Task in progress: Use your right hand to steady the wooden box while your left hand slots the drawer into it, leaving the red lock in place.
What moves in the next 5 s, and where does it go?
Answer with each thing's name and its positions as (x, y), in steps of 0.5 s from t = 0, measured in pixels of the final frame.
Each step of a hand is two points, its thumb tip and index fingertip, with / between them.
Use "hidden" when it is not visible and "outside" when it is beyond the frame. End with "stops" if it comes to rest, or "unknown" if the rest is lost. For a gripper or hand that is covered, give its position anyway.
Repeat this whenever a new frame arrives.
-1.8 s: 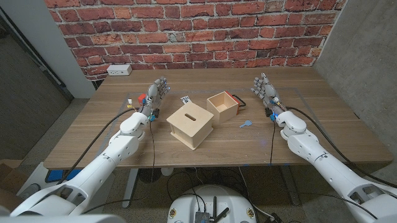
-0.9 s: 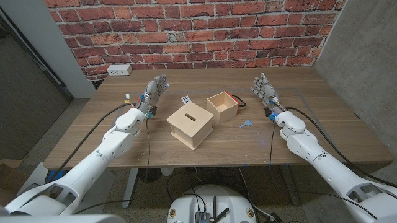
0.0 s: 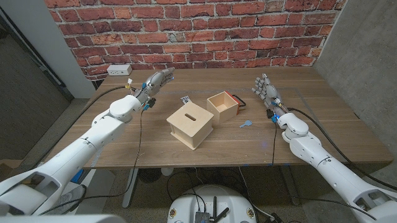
left robot hand: (172, 72)/(174, 68) (179, 69)/(182, 65) (187, 69)/(191, 64) (195, 70)/(199, 63) (201, 72)/(207, 63) (207, 75)/(215, 65) (213, 77)/(222, 67) (218, 80)/(228, 70) (221, 84)/(232, 74) (224, 88)/(237, 79) (227, 92)/(241, 84)

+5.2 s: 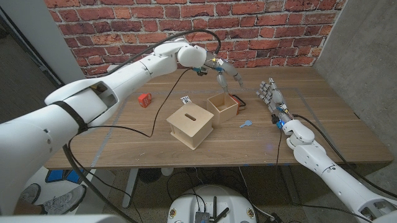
left robot hand: (228, 94)/(242, 86) (226, 97)/(242, 90) (226, 99)/(241, 92) (226, 101)/(239, 94) (226, 102)/(238, 95) (226, 103)/(237, 96) (227, 105)/(237, 98) stops

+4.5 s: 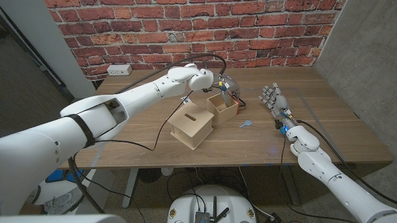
left robot hand: (228, 105)/(236, 99) (228, 104)/(236, 99) (228, 103)/(235, 99) (228, 102)/(235, 98) (228, 102)/(235, 98) (229, 102)/(234, 98) (229, 102)/(234, 99) (229, 102)/(234, 99) (228, 100)/(233, 98) (228, 98)/(233, 96) (227, 97)/(232, 94)

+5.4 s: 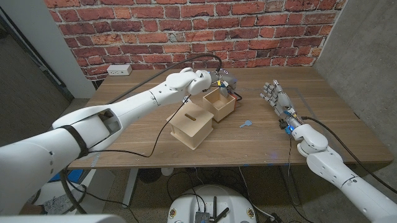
right robot hand: (275, 80)/(266, 83) (271, 81)/(263, 83) (265, 83)/(259, 82) (257, 89)/(254, 86) (248, 98)/(247, 90) (242, 105)/(243, 94) (234, 113)/(237, 98) (228, 119)/(230, 102) (222, 125)/(223, 104) (217, 129)/(217, 108) (213, 132)/(212, 111)

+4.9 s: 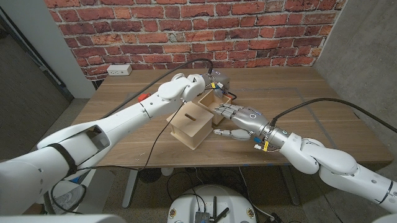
left robot hand: (221, 98)/(226, 95) (221, 98)/(225, 96) (220, 98)/(225, 96) (219, 98)/(224, 96) (219, 99)/(224, 97) (218, 100)/(223, 97) (217, 100)/(222, 98) (216, 100)/(221, 98) stops
right robot hand: (214, 131)/(213, 110) (210, 133)/(209, 113) (206, 135)/(204, 115) (202, 136)/(200, 117) (199, 137)/(196, 119) (197, 139)/(194, 120) stops

